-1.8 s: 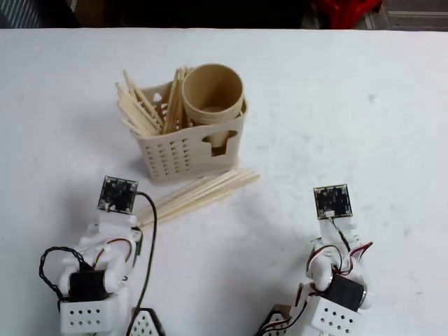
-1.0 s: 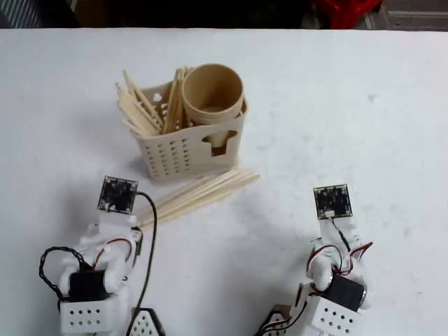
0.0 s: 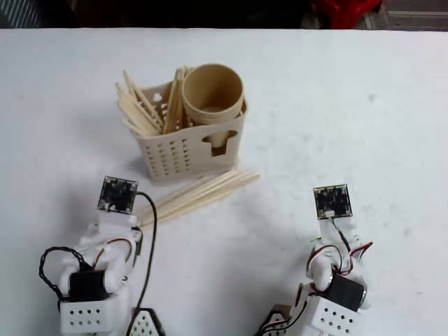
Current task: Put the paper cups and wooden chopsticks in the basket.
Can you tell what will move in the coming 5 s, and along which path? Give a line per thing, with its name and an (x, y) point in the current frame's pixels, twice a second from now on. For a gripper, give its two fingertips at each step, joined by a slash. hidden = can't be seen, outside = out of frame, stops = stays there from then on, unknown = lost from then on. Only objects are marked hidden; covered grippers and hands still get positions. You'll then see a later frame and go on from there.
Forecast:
left gripper: (112, 225)/(119, 227) (112, 225)/(119, 227) (112, 225)/(119, 227) (112, 225)/(119, 227) (112, 225)/(119, 227) (112, 224)/(119, 226) (102, 208)/(111, 218) (157, 188)/(160, 209) (175, 185)/(179, 209) (180, 186)/(188, 210) (185, 187)/(195, 212)

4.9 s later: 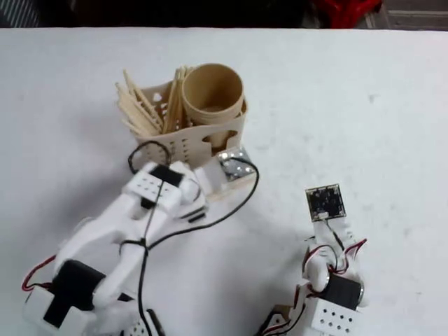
wooden chopsticks: (200, 198) (200, 201) (200, 205) (200, 207) (205, 204) (210, 188) (216, 163) (218, 113) (200, 61) (177, 54) (172, 53)
left gripper: (185, 186)/(195, 211) (187, 189)/(196, 213) (190, 193)/(198, 215) (193, 199)/(199, 214) (196, 202)/(198, 209) (197, 187)/(200, 194) (204, 163)/(207, 169) (201, 121)/(206, 127) (180, 81)/(186, 85) (164, 78)/(171, 80) (162, 75)/(169, 77)

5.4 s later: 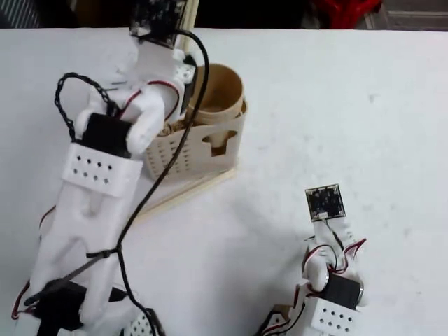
wooden chopsticks: (178, 64) (176, 79) (174, 88) (174, 88) (171, 91) (164, 95) (158, 99) (148, 99) stops
left gripper: (169, 79)/(176, 81) (149, 85)/(166, 88) (141, 86)/(163, 90) (150, 79)/(172, 85) (151, 79)/(173, 85) (147, 83)/(169, 88) (142, 87)/(165, 92) (140, 114)/(161, 124) (157, 159)/(172, 178) (176, 186)/(185, 208) (174, 189)/(188, 205)

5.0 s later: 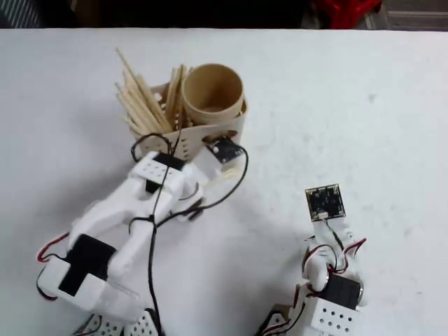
beige perforated basket: (190, 133) (188, 127) (190, 131) (190, 131) (190, 131) (190, 131) (191, 131) (191, 132) (192, 132) (202, 115) (207, 105)
stack of brown paper cups: (213, 100) (211, 91) (212, 97) (212, 97) (212, 97) (212, 97) (212, 97) (214, 98) (215, 99) (230, 87) (239, 81)
wooden chopsticks: (146, 99) (144, 94) (146, 98) (146, 98) (146, 98) (146, 98) (146, 99) (149, 105) (153, 111) (168, 89) (176, 76)
bundle of wooden chopsticks: (158, 112) (155, 106) (158, 111) (158, 111) (158, 111) (158, 111) (158, 111) (159, 111) (160, 112) (176, 90) (187, 78)
left gripper: (174, 189)/(188, 205) (173, 187)/(188, 202) (174, 188)/(186, 205) (143, 197)/(158, 213) (96, 199)/(118, 203) (85, 196)/(108, 198) stops
right gripper: (326, 234)/(319, 235) (326, 234)/(319, 235) (326, 234)/(319, 235) (326, 234)/(319, 235) (318, 214)/(309, 217) (301, 152)/(285, 157) (250, 82)/(228, 89) (248, 90)/(229, 96) (246, 99)/(231, 102) (260, 90)/(249, 91) (268, 86)/(256, 86)

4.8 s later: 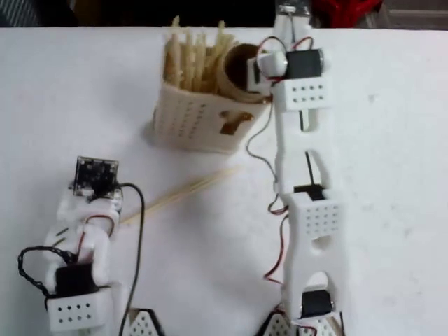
beige perforated basket: (209, 104) (204, 108) (199, 109) (195, 107) stops
stack of brown paper cups: (242, 80) (235, 83) (227, 82) (222, 78) stops
wooden chopsticks: (178, 73) (171, 82) (165, 84) (162, 81) stops
wooden chopsticks: (178, 197) (178, 197) (178, 197) (178, 197) (178, 197) (178, 197) (178, 197) (178, 197) (177, 196) (170, 182) (156, 148)
bundle of wooden chopsticks: (191, 75) (182, 82) (173, 84) (169, 81) stops
left gripper: (85, 197)/(108, 199) (85, 197)/(108, 199) (85, 197)/(108, 199) (85, 197)/(108, 199) (94, 196)/(115, 201) (115, 194)/(133, 208) (140, 186)/(155, 207) (151, 186)/(165, 207) (158, 192)/(167, 206) (158, 183)/(161, 190) (145, 150)/(150, 156)
right gripper: (270, 85)/(259, 85) (264, 87)/(252, 88) (261, 83)/(245, 85) (275, 74)/(253, 77) (299, 97)/(279, 101) (317, 164)/(301, 168) (323, 218)/(312, 222) (326, 229)/(318, 231) (331, 231)/(323, 232) stops

